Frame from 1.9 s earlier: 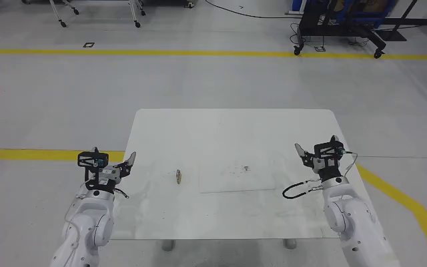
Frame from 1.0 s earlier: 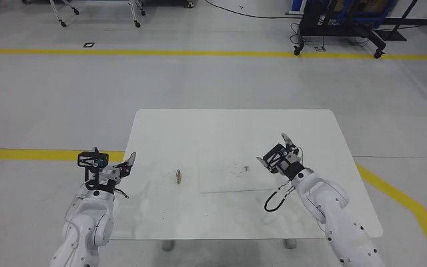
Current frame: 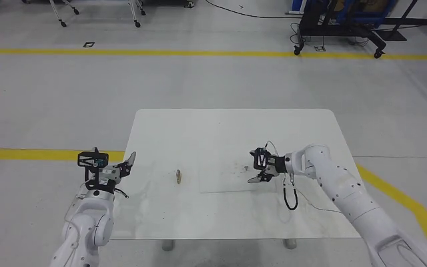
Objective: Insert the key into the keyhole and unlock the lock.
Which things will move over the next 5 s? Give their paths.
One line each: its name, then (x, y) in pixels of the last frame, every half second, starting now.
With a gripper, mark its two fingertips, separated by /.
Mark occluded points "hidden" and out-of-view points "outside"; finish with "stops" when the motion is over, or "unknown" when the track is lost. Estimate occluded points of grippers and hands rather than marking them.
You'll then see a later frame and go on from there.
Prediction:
small silver key: (246, 168) (246, 168) (246, 169) (246, 166) (251, 159) (252, 165) (248, 166) (232, 165) (215, 165) (206, 161) (206, 158)
robot's left gripper: (96, 148)/(139, 153) (96, 148)/(139, 153) (96, 148)/(139, 153) (96, 148)/(139, 153) (96, 148)/(139, 153) (96, 148)/(139, 153) (101, 144)/(142, 148) (141, 137)/(166, 142) (195, 153)/(182, 148) (203, 159)/(201, 163) (206, 162)/(206, 162)
robot's right gripper: (250, 184)/(252, 153) (248, 176)/(248, 162) (245, 174)/(246, 167) (245, 167)/(245, 166) (250, 157)/(250, 156) (252, 164)/(252, 164) (249, 165)/(249, 165) (235, 159)/(235, 158) (213, 167)/(213, 167) (207, 157)/(207, 157) (209, 155)/(209, 155)

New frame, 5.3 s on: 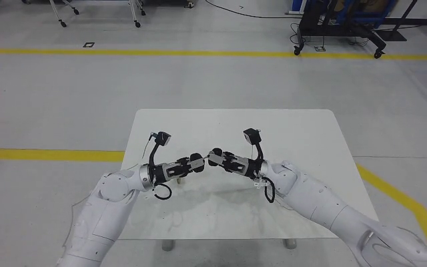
small silver key: (207, 157) (206, 159) (205, 160) (203, 160) (203, 160) (203, 160) (203, 160) (203, 161) (203, 169) stops
robot's left gripper: (205, 160)/(205, 160) (204, 158)/(204, 159) (200, 156)/(198, 163) (204, 158)/(204, 159) (203, 157)/(203, 158) (203, 158)/(203, 159) (203, 160)/(204, 160) (199, 156)/(199, 156) (201, 168)/(201, 168) (203, 171)/(203, 171) (204, 171)/(204, 171)
robot's right gripper: (208, 155)/(208, 155) (209, 154)/(209, 154) (207, 158)/(207, 158) (205, 160)/(205, 159) (204, 160)/(204, 160) (204, 160)/(204, 160) (204, 161)/(204, 160) (206, 165)/(202, 160) (213, 171)/(212, 166) (208, 175)/(208, 171) (206, 175)/(206, 175)

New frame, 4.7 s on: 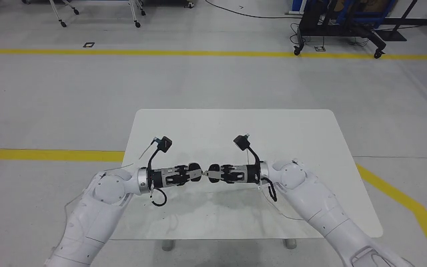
small silver key: (204, 174) (206, 172) (243, 145) (265, 129) stops
brass padlock: (179, 177) (179, 177) (179, 177) (179, 177) (179, 177) (179, 177) (178, 176) (185, 169) (201, 159) (209, 154) (211, 152)
robot's left gripper: (203, 171)/(203, 171) (202, 167)/(204, 171) (180, 155)/(188, 168) (162, 158)/(187, 173) (172, 167)/(188, 175) (174, 169)/(187, 176) (179, 173)/(180, 173) (184, 168)/(184, 168) (201, 150)/(201, 150) (211, 147)/(211, 147) (212, 146)/(212, 146)
robot's right gripper: (207, 174)/(207, 174) (208, 172)/(208, 172) (250, 143)/(250, 143) (268, 133)/(268, 132) stops

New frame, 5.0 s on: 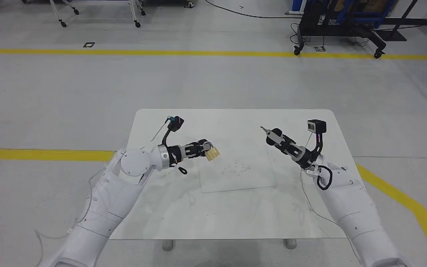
small silver key: (265, 129) (255, 125) (249, 122) (243, 118) (235, 124) (233, 129) (231, 132) (230, 134) (228, 138) (225, 142) (225, 143)
brass padlock: (211, 152) (225, 136) (226, 135) (227, 138) (223, 134) (220, 125) (220, 127) (219, 129) (218, 129) (218, 136) (218, 137)
robot's left gripper: (212, 145)/(212, 145) (227, 128)/(227, 127) (226, 131)/(226, 130) (232, 135)/(232, 134) (228, 128)/(228, 127) (224, 119)/(224, 119) (224, 121)/(224, 121) (223, 124)/(223, 123) (221, 123)/(221, 123) (220, 131)/(220, 130) (221, 132)/(221, 132)
robot's right gripper: (268, 133)/(268, 132) (256, 127)/(256, 127) (252, 128)/(252, 128) (249, 118)/(248, 118) (239, 127)/(239, 127) (237, 132)/(237, 132) (234, 134)/(234, 134) (233, 137)/(233, 137) (230, 139)/(230, 140) (228, 144)/(228, 144) (228, 143)/(228, 144)

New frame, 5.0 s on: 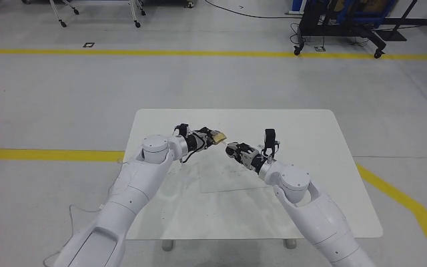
small silver key: (225, 143) (225, 142) (225, 142) (225, 142) (225, 142) (225, 140) (225, 136) stops
brass padlock: (218, 137) (218, 136) (218, 136) (219, 136) (219, 137) (220, 137) (220, 132) (219, 127) stops
robot's left gripper: (221, 132)/(221, 132) (220, 131)/(220, 130) (219, 131)/(219, 130) (220, 132)/(220, 132) (221, 133)/(221, 132) (222, 133)/(222, 133) (219, 128)/(219, 128) (218, 119)/(218, 119) stops
robot's right gripper: (228, 144)/(228, 144) (229, 142)/(229, 143) (230, 141)/(230, 141) (230, 141)/(230, 142) (227, 143)/(227, 143) (227, 139)/(227, 139) (229, 126)/(228, 150) (237, 125)/(226, 152) (226, 130)/(223, 137) (224, 134)/(224, 135) (228, 134)/(228, 135)

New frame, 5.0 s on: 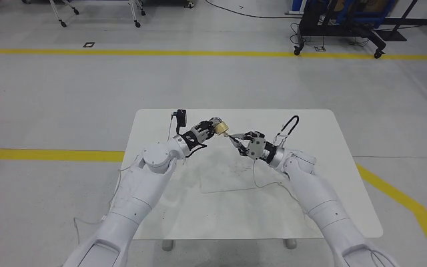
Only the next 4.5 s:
small silver key: (225, 134) (225, 134) (226, 134) (227, 134) (229, 133) (231, 133) (227, 138) (229, 160) (233, 167) (232, 166)
brass padlock: (220, 126) (220, 126) (220, 126) (221, 126) (222, 126) (223, 126) (222, 129) (227, 151) (230, 159) (228, 159)
robot's left gripper: (221, 119)/(221, 118) (221, 118)/(221, 118) (221, 118)/(221, 118) (222, 119)/(222, 119) (223, 117)/(223, 116) (223, 117)/(223, 116) (223, 117)/(223, 117) (231, 140)/(231, 140) (230, 152)/(235, 149) (219, 137)/(234, 124)
robot's right gripper: (228, 134)/(228, 135) (229, 137)/(229, 137) (227, 135)/(225, 141) (225, 134)/(225, 134) (230, 133)/(230, 134) (232, 134)/(231, 134) (237, 125)/(229, 143) (285, 112)/(259, 140) (289, 112)/(262, 140) (290, 112)/(262, 139)

